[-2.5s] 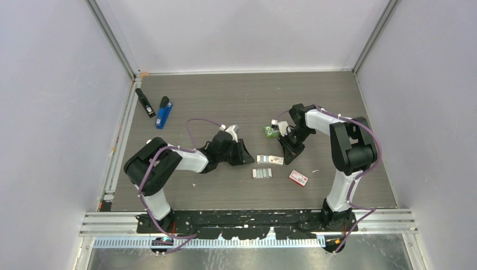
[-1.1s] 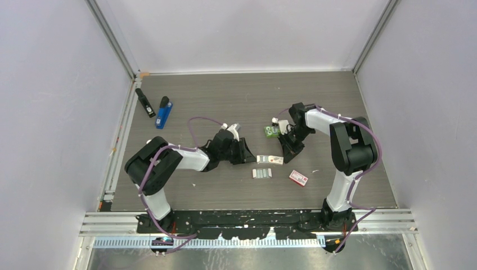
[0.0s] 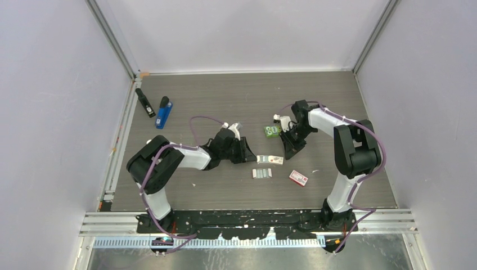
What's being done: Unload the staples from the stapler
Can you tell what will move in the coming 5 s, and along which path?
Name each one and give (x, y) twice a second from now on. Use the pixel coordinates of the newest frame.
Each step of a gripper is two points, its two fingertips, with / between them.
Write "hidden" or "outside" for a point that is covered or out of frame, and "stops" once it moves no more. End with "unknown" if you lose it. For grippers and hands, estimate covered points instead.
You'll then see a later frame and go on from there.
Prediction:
robot's left gripper: (252, 159)/(256, 158) (254, 159)/(257, 158) (256, 159)/(258, 159) (257, 159)/(259, 158) (259, 159)/(260, 159) stops

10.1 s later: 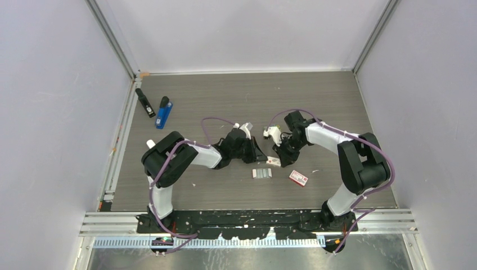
robot's left gripper: (267, 159)/(267, 159) (268, 158)/(269, 158) (259, 151)/(263, 151) (223, 152)/(239, 156) (219, 166)/(234, 171) (213, 169)/(230, 170) (188, 138)/(209, 135) (169, 126)/(186, 116) (157, 117)/(173, 107) (160, 115)/(175, 106) (187, 120)/(201, 113)
robot's right gripper: (283, 165)/(283, 164) (282, 164)/(283, 163) (293, 154)/(294, 152) (297, 157)/(301, 147) (295, 168)/(303, 152) stops

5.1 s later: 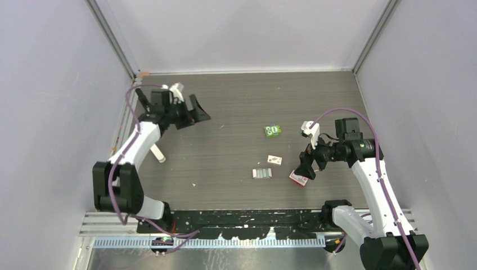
robot's left gripper: (194, 123)/(209, 117) (222, 160)/(237, 157) (238, 172)/(252, 171) (240, 166)/(252, 166) (189, 119)/(210, 118) (160, 116)/(180, 111) (156, 113)/(173, 107) (153, 109)/(170, 103) (154, 110)/(170, 103) (173, 116)/(185, 107) (203, 140)/(215, 135)

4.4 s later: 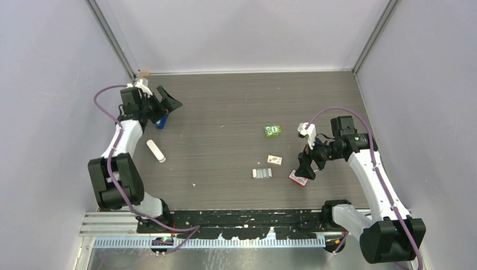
robot's left gripper: (169, 114)/(182, 104) (200, 137)/(212, 131) (216, 166)/(229, 164) (225, 169)/(239, 169) (229, 183)/(241, 184) (226, 180)/(239, 182) (235, 178)/(248, 180) (240, 164)/(251, 163) (232, 163)/(246, 161) (237, 168)/(247, 166) (221, 153)/(233, 154)
robot's right gripper: (295, 174)/(303, 157) (294, 180)/(299, 160) (294, 179)/(297, 159) (297, 180)/(301, 160) (298, 178)/(303, 159) (298, 178)/(304, 159) (298, 179)/(303, 160) (298, 179)/(304, 160) (299, 177)/(306, 158) (297, 186)/(300, 166) (298, 185)/(301, 165)

